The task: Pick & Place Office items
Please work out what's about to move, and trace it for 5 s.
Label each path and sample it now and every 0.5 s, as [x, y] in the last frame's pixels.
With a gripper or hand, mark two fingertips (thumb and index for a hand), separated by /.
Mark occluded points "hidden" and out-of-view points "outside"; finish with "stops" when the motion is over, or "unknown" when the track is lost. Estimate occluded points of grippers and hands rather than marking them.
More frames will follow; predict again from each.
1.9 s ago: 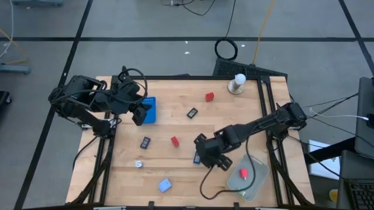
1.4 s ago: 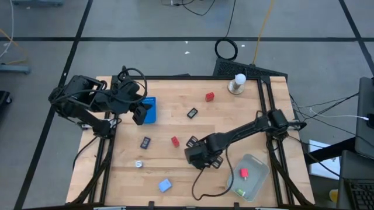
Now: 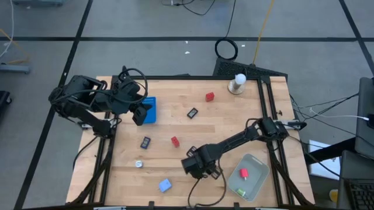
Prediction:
robot's left gripper: [145, 98]/[152, 105] [145, 97]/[151, 106] [145, 97]/[152, 105] [147, 97]/[153, 105] [147, 97]/[154, 104] [147, 96]/[154, 105] [147, 97]/[154, 104] [139, 83]/[146, 89] [134, 79]/[142, 85] [135, 82]/[142, 87] [135, 82]/[142, 88]
robot's right gripper: [207, 166]/[201, 161] [193, 164]/[188, 158] [195, 164]/[190, 158] [194, 161]/[188, 155] [193, 160]/[188, 154] [195, 160]/[188, 155] [191, 163]/[186, 156] [183, 164]/[186, 156] [186, 162]/[193, 156] [194, 166]/[200, 159] [195, 163]/[202, 158]

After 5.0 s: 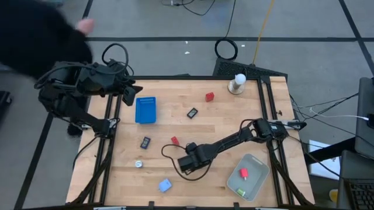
small blue and black rectangular item: hidden hidden hidden hidden hidden hidden hidden [192, 157] [192, 157] [191, 160] [188, 166]
human hand: [87, 19]/[93, 21] [158, 9]/[162, 13] outside outside outside outside outside outside outside outside outside
robot's left gripper: [135, 82]/[142, 88] [137, 87]/[143, 94] [137, 88]/[143, 95] [137, 90]/[143, 97] [137, 91]/[143, 96] [137, 90]/[143, 94] [138, 86]/[145, 88] stops
robot's right gripper: [195, 163]/[202, 158] [188, 162]/[197, 159] [185, 164]/[194, 160] [188, 166]/[191, 158] [199, 165]/[196, 156] [199, 161]/[193, 153] [198, 155]/[192, 148] [197, 154]/[191, 147] [196, 155]/[191, 148] [196, 160]/[191, 153] [196, 162]/[191, 154]

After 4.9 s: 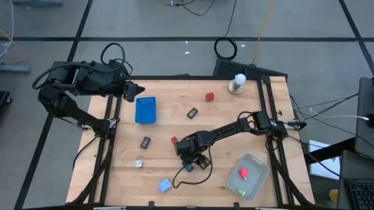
robot's left gripper: [138, 86]/[145, 89] [138, 86]/[145, 91] [142, 95]/[147, 104] [154, 95]/[156, 108] [173, 112]/[172, 124] [181, 128]/[179, 138] [187, 134]/[182, 143] [192, 151]/[185, 158] [202, 161]/[195, 170] [200, 163]/[193, 171] [191, 164]/[185, 171]
robot's right gripper: [196, 162]/[190, 155] [197, 156]/[193, 148] [184, 139]/[183, 128] [188, 114]/[188, 101] [228, 97]/[229, 86] [247, 95]/[246, 86] [244, 95]/[244, 86] [244, 95]/[244, 87] [242, 97]/[242, 89] [243, 102]/[241, 93] [242, 103]/[241, 94]

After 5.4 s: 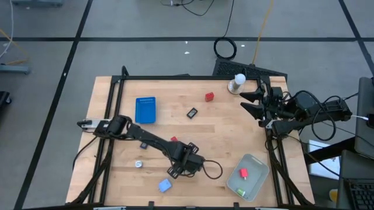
robot's left gripper: [188, 159]/[182, 166] [190, 161]/[184, 168] [193, 164]/[187, 171] [195, 156]/[189, 164] [194, 158]/[186, 172] [194, 158]/[185, 170] [192, 161]/[182, 173] [189, 166]/[181, 176] [191, 163]/[184, 171] [191, 164]/[185, 171] [191, 164]/[187, 169]

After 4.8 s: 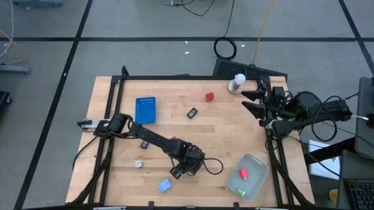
robot's left gripper: [191, 165]/[187, 169] [192, 160]/[189, 165] [208, 145]/[207, 150] [201, 114]/[203, 120] [183, 89]/[188, 94] [161, 74]/[167, 76] [150, 82]/[156, 84] [144, 101]/[149, 101] [142, 104]/[147, 104] [139, 104]/[148, 103] [144, 106]/[156, 106]
robot's right gripper: [243, 102]/[242, 93] [244, 101]/[243, 92] [243, 102]/[242, 93] [249, 102]/[247, 92] [251, 103]/[250, 94] [255, 102]/[253, 93] stops

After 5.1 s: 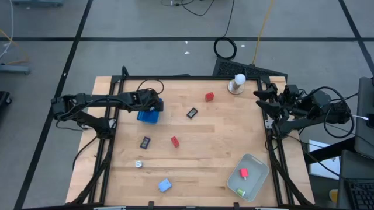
robot's left gripper: [148, 106]/[159, 106] [146, 104]/[155, 106] [158, 93]/[165, 96] [172, 96]/[177, 99] [183, 99]/[187, 101] [190, 98]/[194, 101] [190, 97]/[194, 101] [190, 96]/[194, 99] [193, 93]/[197, 96] [196, 95]/[200, 99] [192, 98]/[198, 101]
robot's right gripper: [256, 102]/[254, 93] [256, 102]/[254, 93] [256, 102]/[254, 93] [254, 103]/[252, 95] [251, 103]/[250, 94] [250, 98]/[252, 89] [254, 101]/[256, 91] [261, 113]/[261, 104] [252, 113]/[253, 104] [253, 112]/[254, 103] [253, 109]/[254, 100]

